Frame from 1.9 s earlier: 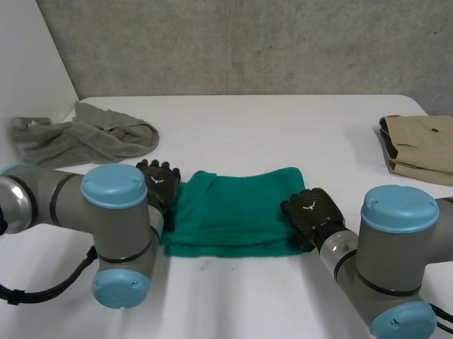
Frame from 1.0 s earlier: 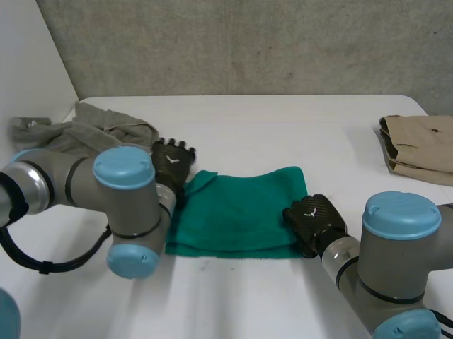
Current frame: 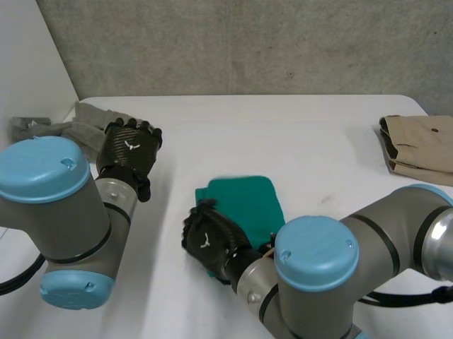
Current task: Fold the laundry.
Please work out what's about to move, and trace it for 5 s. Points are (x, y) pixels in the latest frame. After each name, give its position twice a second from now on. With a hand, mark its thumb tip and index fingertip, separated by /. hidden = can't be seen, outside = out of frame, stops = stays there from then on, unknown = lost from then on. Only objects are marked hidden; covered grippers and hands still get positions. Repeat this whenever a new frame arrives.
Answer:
green towel: (245, 227) (246, 228) (242, 229) (239, 229) (259, 206) (313, 149) (367, 91) (410, 83) (430, 135) stops
left robot hand: (144, 199)/(158, 131) (241, 215)/(261, 145) (231, 206)/(259, 135) (221, 196)/(257, 126) (216, 189)/(257, 118) (219, 185)/(258, 112) (223, 181)/(259, 107) (226, 178)/(261, 102) (230, 177)/(265, 98) (211, 164)/(242, 84) (137, 153)/(157, 88)
right robot hand: (208, 264)/(186, 241) (309, 225)/(294, 161) (290, 244)/(271, 180) (270, 264)/(247, 200) (280, 247)/(257, 187) (334, 175)/(315, 126) (387, 103)/(373, 65) (430, 97)/(418, 62) (452, 172)/(437, 130) outside (314, 189)/(296, 124)

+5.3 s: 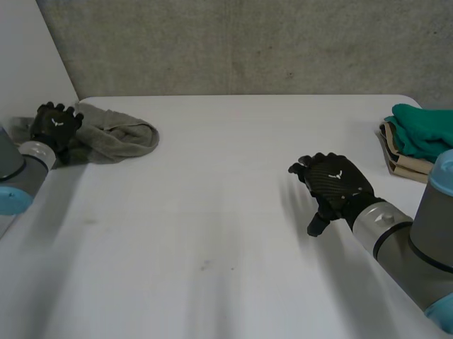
gray towel: (85, 137) (85, 136) (87, 136) (89, 136) (88, 136) (146, 164) (244, 213) (263, 222) (263, 221) (263, 221) (256, 207)
left robot hand: (66, 162)/(81, 116) (81, 155)/(87, 124) (93, 153)/(102, 118) (105, 151)/(119, 109) (94, 155)/(99, 118) (139, 168)/(150, 129) (211, 205)/(237, 140) (236, 203)/(266, 141) (249, 191)/(281, 140) (262, 201)/(294, 161) (254, 196)/(286, 156)
right robot hand: (311, 233)/(290, 169) (312, 241)/(291, 177) (322, 236)/(302, 173) (334, 229)/(316, 165) (336, 228)/(319, 165) (344, 221)/(328, 157) (356, 207)/(343, 142) (366, 213)/(348, 149) (376, 223)/(351, 161) (380, 235)/(351, 174) (365, 234)/(336, 176)

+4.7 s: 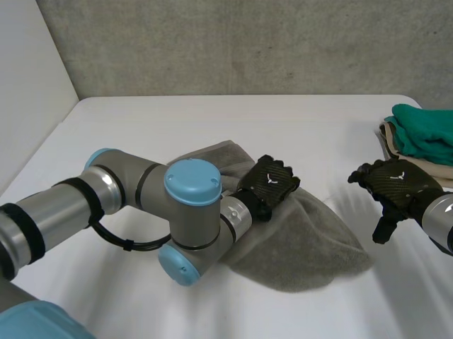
gray towel: (263, 221) (252, 198) (239, 180) (223, 176) (205, 195) (196, 215) (191, 212) (173, 180) (213, 136) (243, 127) (260, 168)
left robot hand: (265, 218)/(297, 182) (246, 181)/(278, 138) (228, 152)/(261, 102) (208, 145)/(232, 100) (162, 163)/(175, 134) (151, 185)/(163, 158) (149, 181)/(158, 154) (118, 145)/(126, 116) (116, 80)/(122, 56) (122, 85)/(128, 62) (134, 164)/(141, 137)
right robot hand: (378, 240)/(349, 180) (356, 229)/(328, 173) (326, 221)/(303, 171) (285, 206)/(275, 175) (329, 179)/(306, 145) (319, 212)/(293, 163) (276, 233)/(258, 189) (267, 200)/(251, 172) (313, 108)/(299, 78) (340, 108)/(322, 78) (350, 213)/(326, 175)

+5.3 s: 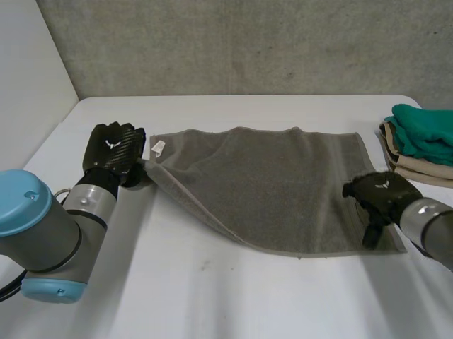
gray towel: (273, 189) (273, 189) (270, 186) (263, 181) (258, 215) (258, 208) (260, 200) (270, 203) (296, 209) (248, 199) (238, 208)
left robot hand: (135, 182)/(142, 155) (135, 182)/(142, 155) (134, 183)/(142, 155) (130, 191)/(137, 166) (97, 241)/(113, 210) (124, 191)/(136, 153) (141, 184)/(153, 129) (131, 191)/(144, 129) (124, 190)/(135, 125) (113, 179)/(122, 110) (155, 187)/(172, 119)
right robot hand: (368, 246)/(345, 193) (375, 257)/(352, 210) (378, 245)/(360, 203) (377, 214)/(362, 188) (412, 251)/(385, 222) (387, 204)/(365, 170) (382, 205)/(361, 154) (398, 218)/(376, 167) (430, 186)/(410, 153) (233, 181)/(205, 145) (258, 224)/(229, 170)

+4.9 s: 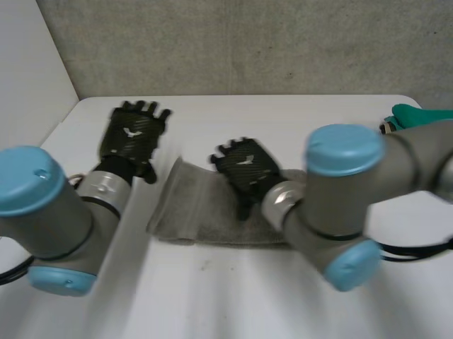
gray towel: (236, 207) (248, 213) (240, 216) (233, 220) (225, 223) (225, 223) (224, 222) (222, 216) (256, 205) (282, 198) (292, 195)
left robot hand: (151, 181)/(168, 112) (173, 210)/(189, 150) (179, 227)/(195, 166) (185, 244)/(201, 182) (190, 261)/(207, 197) (201, 212)/(232, 142) (212, 189)/(257, 113) (216, 188)/(259, 111) stops
right robot hand: (243, 218)/(212, 159) (319, 249)/(299, 215) (296, 250)/(278, 209) (274, 250)/(256, 202) (251, 251)/(234, 196) (263, 237)/(238, 176) (233, 269)/(205, 209) (224, 251)/(202, 207) (269, 222)/(250, 183) (300, 233)/(277, 183) (312, 234)/(290, 181)

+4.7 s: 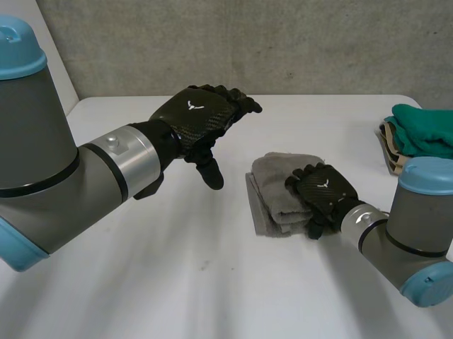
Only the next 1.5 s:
gray towel: (292, 195) (292, 195) (293, 189) (331, 149)
right robot hand: (313, 237)/(288, 184) (311, 232)/(291, 179) (313, 215)/(295, 179) (347, 146)/(331, 118)

